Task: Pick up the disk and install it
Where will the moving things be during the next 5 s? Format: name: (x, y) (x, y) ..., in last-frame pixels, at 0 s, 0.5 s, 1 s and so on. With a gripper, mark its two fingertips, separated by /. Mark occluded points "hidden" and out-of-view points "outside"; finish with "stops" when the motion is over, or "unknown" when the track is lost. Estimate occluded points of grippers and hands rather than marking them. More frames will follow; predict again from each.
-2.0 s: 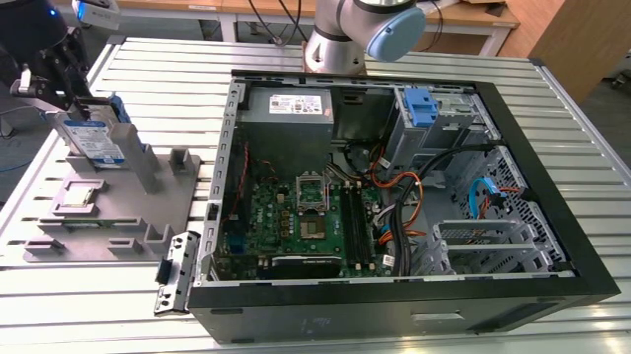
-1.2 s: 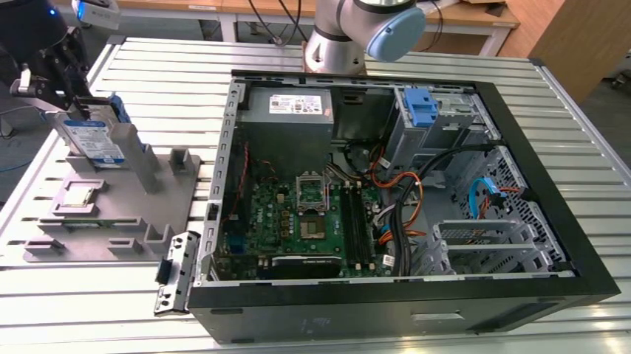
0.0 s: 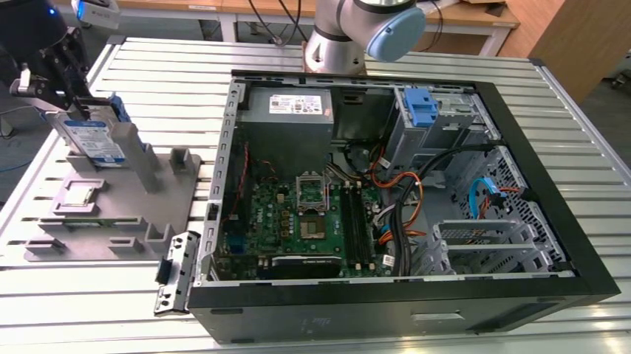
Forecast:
hard disk in blue caddy: (97, 135) (96, 134) (96, 132) (96, 131) (95, 131) (94, 132) (92, 130) (90, 126) (88, 122) (86, 119) (84, 116)
gripper: (87, 119)/(81, 132) (86, 118)/(80, 131) (85, 117)/(79, 130) (85, 116)/(79, 129) (85, 116)/(79, 129) (84, 118)/(78, 131) (84, 119)/(78, 131) (83, 117)/(76, 129) (78, 110)/(71, 123) (73, 102)/(66, 115) (72, 101)/(65, 114)

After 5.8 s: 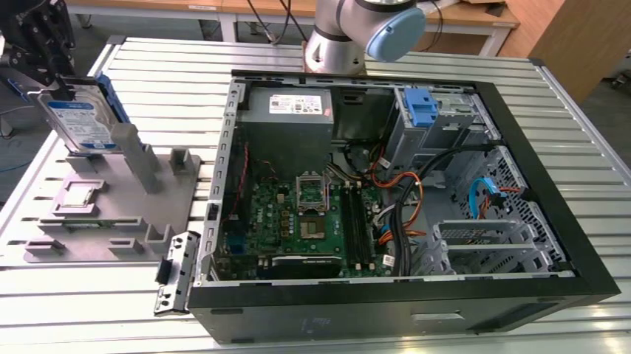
hard disk in blue caddy: (84, 116) (83, 115) (82, 113) (80, 110) (78, 107) (77, 104) (75, 101) (74, 98) (71, 94) (69, 89) (67, 87)
gripper: (72, 101)/(65, 114) (71, 101)/(64, 113) (70, 98)/(62, 111) (67, 95)/(60, 108) (66, 94)/(59, 107) (66, 94)/(59, 106) (64, 91)/(56, 103) (59, 83)/(51, 96) (56, 79)/(48, 92) (51, 72)/(43, 85) (49, 68)/(40, 81)

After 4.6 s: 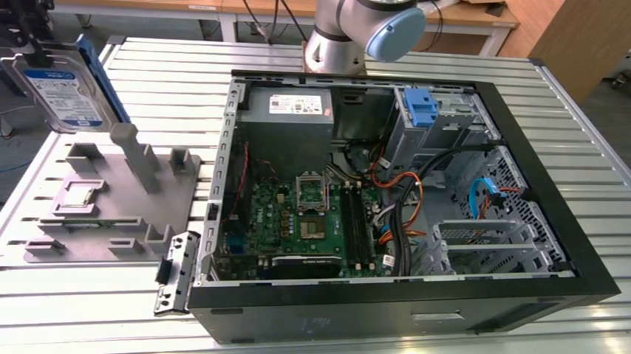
hard disk in blue caddy: (68, 88) (67, 86) (66, 84) (65, 82) (63, 79) (61, 75) (59, 73) (59, 73) (59, 72) (57, 69) (55, 66)
gripper: (51, 71)/(42, 84) (48, 68)/(39, 81) (46, 65)/(38, 78) (46, 64)/(37, 77) (43, 61)/(34, 74) (39, 54)/(29, 67) (37, 52)/(28, 65) (37, 52)/(28, 65) (37, 52)/(28, 64) (35, 49)/(26, 62) (33, 45)/(23, 58)

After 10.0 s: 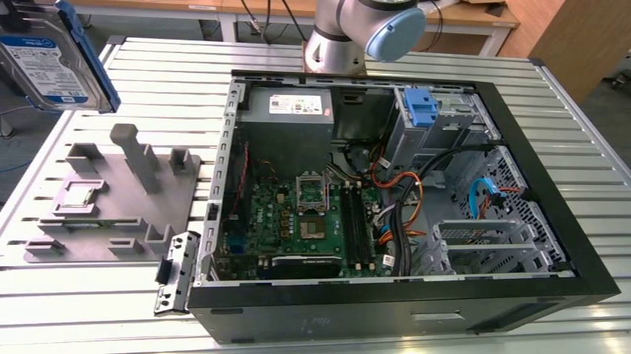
hard disk in blue caddy: (52, 60) (50, 58) (49, 55) (47, 53) (46, 50) (45, 48) stops
gripper: (28, 38)/(18, 51) (27, 38)/(17, 51) (24, 33)/(14, 46) (20, 27)/(9, 39) (17, 24)/(6, 36) stops

